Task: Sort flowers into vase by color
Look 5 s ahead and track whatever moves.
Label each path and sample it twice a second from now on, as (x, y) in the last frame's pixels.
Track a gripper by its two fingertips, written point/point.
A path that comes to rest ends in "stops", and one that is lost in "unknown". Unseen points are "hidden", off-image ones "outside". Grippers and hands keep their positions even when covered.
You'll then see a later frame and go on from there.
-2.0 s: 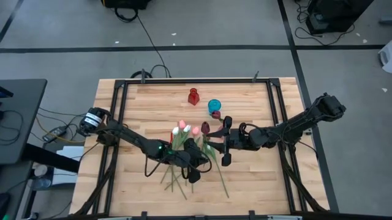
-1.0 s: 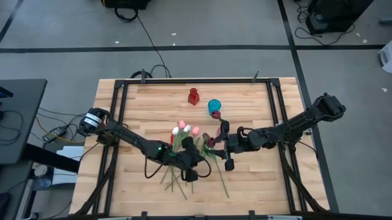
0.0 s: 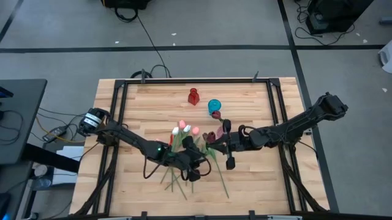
dark red tulip: (208, 148) (223, 135) (234, 118) (241, 101) (242, 98) (238, 103) (233, 115) (231, 118) (230, 119) (233, 119) (233, 119)
robot's left gripper: (207, 155)/(208, 159) (203, 155)/(205, 163) (195, 147)/(196, 156) (195, 153)/(196, 161) (195, 154)/(196, 162) (195, 154)/(196, 162) (195, 154)/(196, 162) (193, 153)/(194, 161) (182, 151)/(184, 159) stops
robot's right gripper: (206, 145)/(206, 144) (222, 134)/(222, 133) (233, 116)/(233, 115) (238, 101)/(238, 100) (241, 98)/(241, 97) (235, 101)/(235, 100) (232, 116)/(233, 111) (239, 124)/(240, 118) (234, 142)/(235, 136) (226, 160)/(228, 154) (219, 162)/(222, 156)

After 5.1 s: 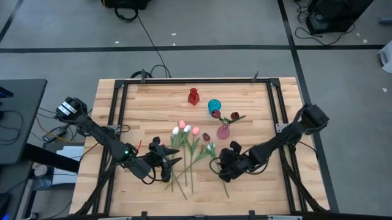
dark red tulip: (214, 159) (213, 159) (212, 159) (213, 159) (214, 158) (213, 158) (213, 157) (210, 153) (213, 151) (216, 153) (216, 153)
robot's left gripper: (179, 151)/(182, 158) (179, 151)/(182, 158) (179, 151)/(182, 158) (182, 155)/(184, 162) (182, 155)/(185, 162) (182, 156)/(185, 163) (183, 155)/(185, 162) (184, 156)/(186, 163) (192, 163)/(193, 171) (215, 162)/(217, 169) (222, 152)/(224, 160)
robot's right gripper: (217, 164)/(220, 158) (215, 165)/(216, 161) (216, 162)/(216, 161) (218, 163)/(218, 162) (216, 164)/(217, 157) (215, 161)/(217, 154) (215, 158)/(215, 157) (212, 153)/(212, 152) (214, 151)/(214, 150) (217, 157)/(217, 155) (218, 157)/(218, 155)

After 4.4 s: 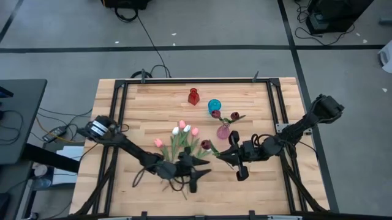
dark red tulip: (216, 153) (216, 153) (216, 153) (216, 153) (217, 154) (219, 155) (218, 160) (217, 166) (218, 165) (220, 161) (220, 159)
robot's left gripper: (210, 162)/(212, 170) (221, 154)/(224, 162) (225, 155)/(226, 161) (226, 155)/(227, 159) (226, 155)/(226, 155) (221, 163)/(221, 163) (215, 170)/(215, 170) (214, 175)/(214, 175) (217, 173)/(217, 173) (220, 166)/(220, 166) (221, 166)/(221, 166)

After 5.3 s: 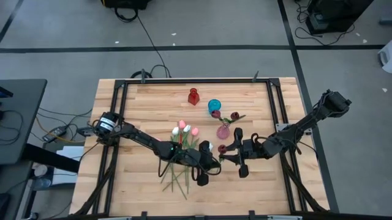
dark red tulip: (221, 158) (223, 156) (235, 142) (244, 125) (246, 112) (247, 99) (244, 93) (240, 92) (234, 101) (230, 110) (228, 112)
robot's left gripper: (221, 166)/(221, 166) (221, 162)/(221, 169) (214, 156)/(215, 166) (197, 145)/(199, 154) (193, 143)/(195, 151) (193, 143)/(195, 151) (193, 143)/(195, 151) (193, 143)/(195, 151) (193, 143)/(195, 151) (192, 152)/(193, 159) (193, 154)/(196, 161)
robot's right gripper: (219, 156)/(218, 150) (219, 154)/(219, 153) (235, 139)/(235, 138) (248, 121)/(248, 120) (259, 100)/(260, 100) (250, 92)/(250, 92) (243, 87)/(243, 87) (240, 86)/(240, 85) (233, 94)/(233, 93) (229, 110)/(229, 108) (232, 114)/(232, 107)

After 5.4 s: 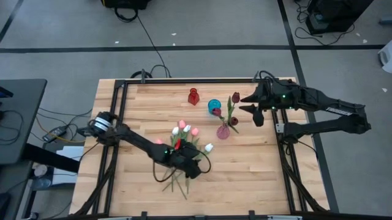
white tulip: (193, 161) (193, 162) (192, 162) (192, 155) (188, 129) (191, 101) (200, 90) (201, 75) (201, 72) (203, 73) (206, 78)
robot's left gripper: (197, 153)/(201, 159) (201, 147)/(205, 153) (203, 150)/(205, 155) (206, 150)/(206, 151) (200, 119)/(200, 120) (204, 90)/(204, 91) (210, 79)/(210, 80) (209, 67)/(210, 68) (208, 63)/(209, 63) (209, 66)/(210, 67) (206, 71)/(208, 76)
robot's right gripper: (238, 109)/(240, 102) (244, 103)/(246, 97) (245, 111)/(245, 103) (246, 105)/(246, 97) (245, 110)/(245, 103) (245, 115)/(244, 107) (239, 121)/(239, 112) stops

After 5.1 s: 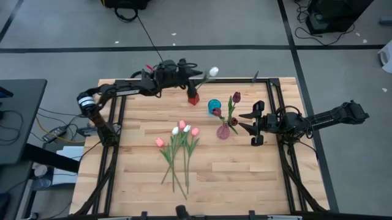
white tulip: (178, 148) (178, 148) (178, 148) (178, 148) (177, 146) (181, 136) (182, 111) (186, 83) (191, 71) (196, 73) (198, 76)
robot's left gripper: (203, 73)/(205, 79) (179, 93)/(184, 98) (182, 132)/(187, 137) (179, 141)/(184, 146) (180, 142)/(181, 143) (186, 132)/(186, 132) (188, 105)/(189, 106) (192, 80)/(192, 81) (193, 66)/(194, 66) (198, 71)/(199, 72) (195, 77)/(200, 82)

